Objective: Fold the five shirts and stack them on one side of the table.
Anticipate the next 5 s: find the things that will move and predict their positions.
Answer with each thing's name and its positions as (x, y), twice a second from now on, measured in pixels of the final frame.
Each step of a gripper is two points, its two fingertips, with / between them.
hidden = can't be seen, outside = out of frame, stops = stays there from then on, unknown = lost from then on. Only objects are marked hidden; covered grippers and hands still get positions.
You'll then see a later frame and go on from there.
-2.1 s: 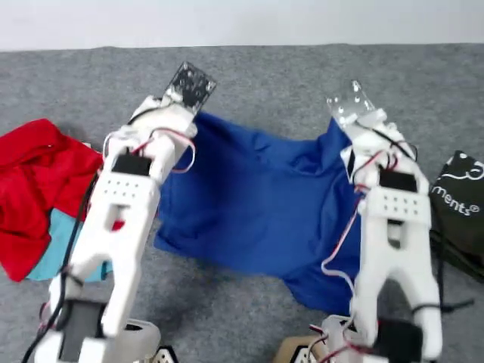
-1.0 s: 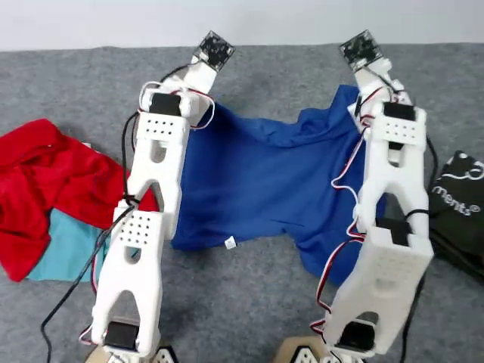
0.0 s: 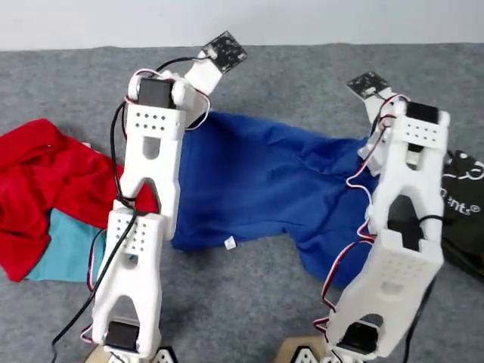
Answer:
blue t-shirt: (284, 191) (289, 201) (294, 210) (296, 215) stops
left gripper: (185, 129)/(181, 124) (181, 150)/(177, 145) (178, 171)/(173, 166) (172, 183)/(162, 170) (165, 166)/(152, 156) (181, 171)/(163, 162) (195, 182)/(172, 173) (193, 202)/(168, 192) (187, 235)/(162, 220) (191, 249)/(163, 234) (190, 255)/(163, 239)
right gripper: (372, 163)/(377, 160) (382, 169)/(389, 165) (393, 174)/(400, 169) (404, 191)/(420, 180) (425, 193)/(443, 184) (424, 208)/(445, 202) (416, 228)/(438, 225) (405, 246)/(427, 244) (399, 253)/(421, 252) stops

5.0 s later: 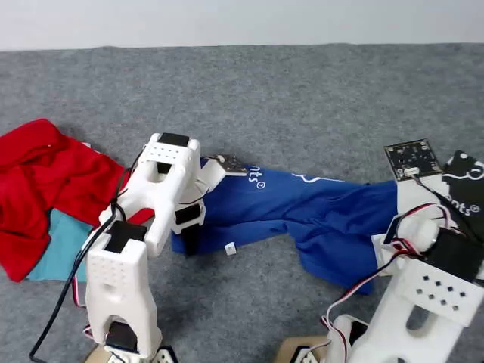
blue t-shirt: (296, 216) (298, 216) (299, 215) (301, 214) (307, 213) (306, 212) (306, 212) (306, 212) (306, 212) (301, 207) (290, 192)
left gripper: (190, 255)/(163, 239) (191, 240)/(167, 230) (192, 226)/(171, 221) (187, 216)/(179, 213) (184, 186)/(178, 184) (180, 184)/(174, 181) (180, 184)/(174, 181) (180, 184)/(174, 181) (180, 184)/(174, 181) (181, 171)/(175, 169) (175, 144)/(169, 141)
right gripper: (399, 253)/(421, 252) (399, 253)/(421, 252) (399, 253)/(421, 252) (399, 253)/(421, 252) (381, 265)/(402, 265) (363, 278)/(383, 278) (344, 272)/(365, 269) (345, 275)/(365, 271) (351, 274)/(358, 272) (351, 265)/(357, 264) (361, 241)/(367, 239)

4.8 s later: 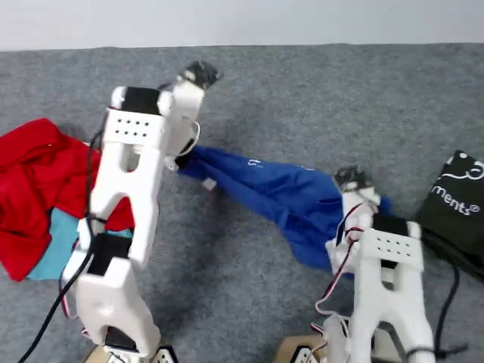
blue t-shirt: (298, 204) (278, 174) (279, 143) (286, 156) (293, 167) (301, 174) (309, 182) (302, 182) (294, 180) (292, 172) (289, 194)
left gripper: (181, 164)/(175, 162) (166, 113)/(160, 110) (146, 53)/(135, 48) (102, 25)/(88, 16) (111, 33)/(98, 24) (135, 48)/(123, 41) (159, 64)/(149, 59) (174, 84)/(167, 81) (186, 99)/(180, 96) (191, 82)/(185, 79) (179, 123)/(174, 118)
right gripper: (351, 260)/(357, 259) (375, 212)/(382, 210) (445, 144)/(454, 142) outside outside outside (469, 98)/(478, 96) (434, 100)/(441, 98) (398, 99)/(404, 97) (392, 86)/(399, 84) (378, 136)/(384, 132)

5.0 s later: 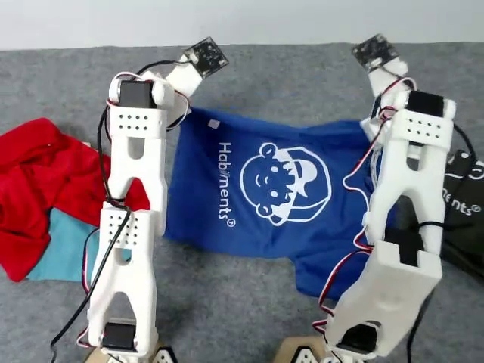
blue t-shirt: (289, 194) (289, 202) (289, 207) (289, 212) (289, 215) stops
left gripper: (179, 123)/(174, 118) (172, 138)/(168, 133) (168, 162)/(165, 156) (162, 185)/(159, 179) (159, 204)/(157, 198) (159, 210)/(157, 204) (163, 222)/(158, 217) (167, 234)/(154, 226) (159, 199)/(143, 188) (153, 185)/(139, 179) (148, 179)/(136, 178)
right gripper: (378, 136)/(384, 132) (374, 169)/(380, 165) (370, 191)/(376, 187) (369, 221)/(374, 216) (363, 253)/(368, 249) (359, 270)/(364, 265) (360, 273)/(367, 267) (361, 274)/(372, 266) (374, 251)/(389, 240) (363, 254)/(381, 244) (346, 265)/(366, 256)

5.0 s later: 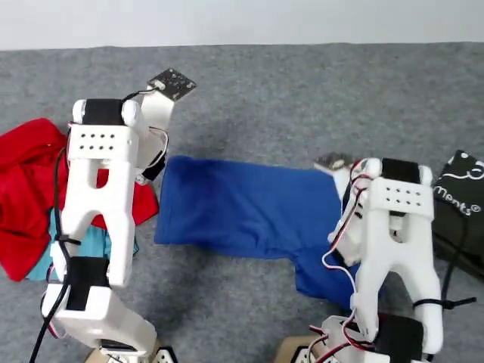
blue t-shirt: (287, 218) (287, 218) (287, 218) (285, 216) (283, 214) (277, 210) stops
left gripper: (148, 179)/(136, 178) (148, 189)/(137, 188) (147, 199)/(138, 197) (147, 199)/(138, 197) (147, 199)/(138, 197) (147, 199)/(138, 197) (147, 199)/(138, 197) (149, 201)/(140, 199) (149, 199)/(140, 197) (149, 193)/(140, 192) (160, 183)/(151, 183)
right gripper: (346, 265)/(366, 256) (348, 283)/(368, 274) (349, 301)/(369, 293) (352, 285)/(366, 280) (355, 269)/(362, 267) (348, 232)/(354, 229) (345, 200)/(351, 198) (330, 189)/(342, 185) (338, 217)/(352, 211) (347, 248)/(363, 241) (340, 253)/(356, 247)

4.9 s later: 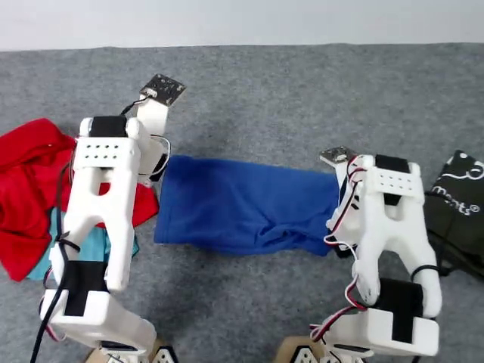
left gripper: (154, 181)/(144, 180) (184, 194)/(176, 193) stops
right gripper: (343, 256)/(359, 250) (331, 244)/(344, 239) (320, 210)/(331, 206) (309, 190)/(320, 186) (303, 191)/(314, 186) (297, 203)/(308, 198) (284, 204)/(295, 199) (302, 227)/(316, 221) (321, 250)/(337, 243) (322, 249)/(334, 243) (324, 233)/(332, 229)

